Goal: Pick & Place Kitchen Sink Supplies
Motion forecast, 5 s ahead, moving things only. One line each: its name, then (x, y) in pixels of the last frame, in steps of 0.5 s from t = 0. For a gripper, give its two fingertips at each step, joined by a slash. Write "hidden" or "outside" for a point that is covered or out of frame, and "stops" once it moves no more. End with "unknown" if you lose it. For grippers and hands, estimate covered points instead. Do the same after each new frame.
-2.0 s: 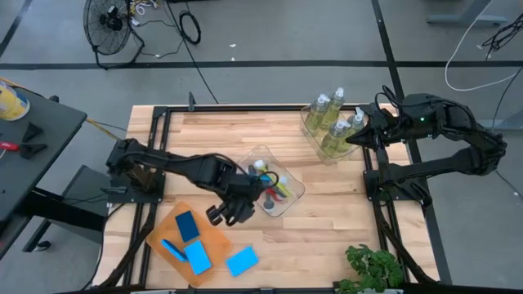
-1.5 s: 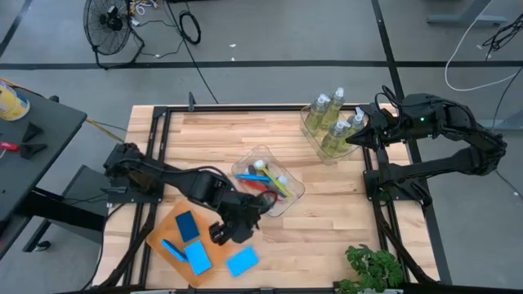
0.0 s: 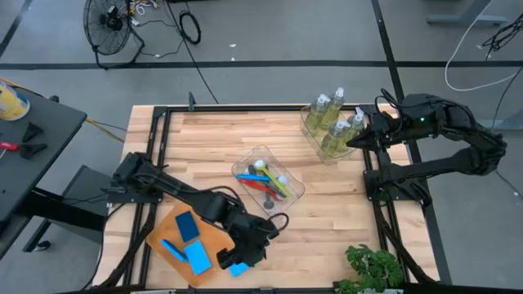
light blue sponge: (242, 261) (242, 261) (242, 261) (242, 261) (242, 261) (242, 261) (242, 261) (242, 262) (243, 262) (251, 262) (258, 261)
robot's left gripper: (265, 258)/(253, 265) (263, 254)/(253, 261) (261, 253)/(251, 259) (258, 252)/(248, 258) (257, 253)/(248, 259) (255, 253)/(246, 260) (257, 248)/(248, 255) (254, 248)/(246, 255) (250, 251)/(249, 252) (254, 251)/(254, 251) (267, 248)/(267, 248)

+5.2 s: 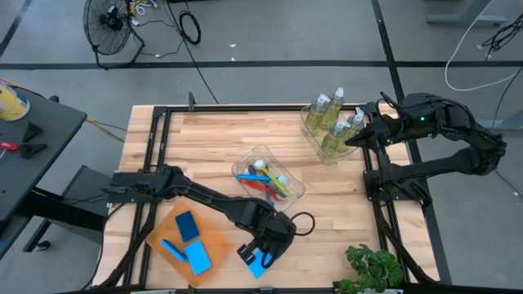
light blue sponge: (261, 261) (243, 257) (231, 253) (215, 247) (192, 236) (183, 229) (178, 232) (175, 232) (183, 230) (189, 229) (190, 229)
robot's left gripper: (270, 247)/(270, 247) (249, 239)/(249, 239) (238, 241)/(238, 241) (230, 228)/(230, 228) (200, 226)/(200, 226) (195, 221)/(195, 221) (188, 226)/(188, 226) (186, 229)/(185, 229) (193, 225)/(190, 225) (200, 225)/(192, 228) (187, 221)/(186, 221)

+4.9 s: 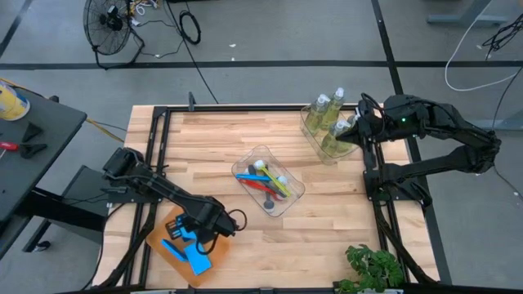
robot's left gripper: (191, 223)/(189, 224) (183, 218)/(183, 218) (208, 193)/(208, 193) (211, 164)/(211, 165) (218, 151)/(218, 152) (229, 137)/(229, 137) (232, 149)/(232, 150) (217, 159)/(217, 159) (210, 162)/(210, 163) stops
robot's right gripper: (336, 140)/(336, 139) (335, 138)/(335, 137) (326, 134)/(326, 133) (311, 140)/(311, 139) (293, 144)/(293, 144) (293, 147)/(293, 147) (304, 151)/(304, 150) (313, 154)/(313, 154) stops

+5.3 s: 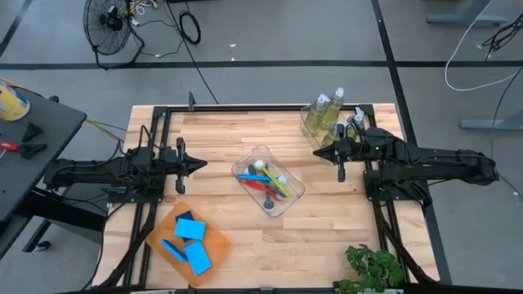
robot's right gripper: (313, 153)/(313, 153) (313, 153)/(313, 153) (313, 153)/(313, 153) (314, 149)/(314, 148) (317, 149)/(317, 148) (324, 167)/(324, 166) (326, 172)/(326, 172) (326, 175)/(326, 174) (325, 176)/(325, 176) (327, 174)/(326, 174) (327, 171)/(327, 170)

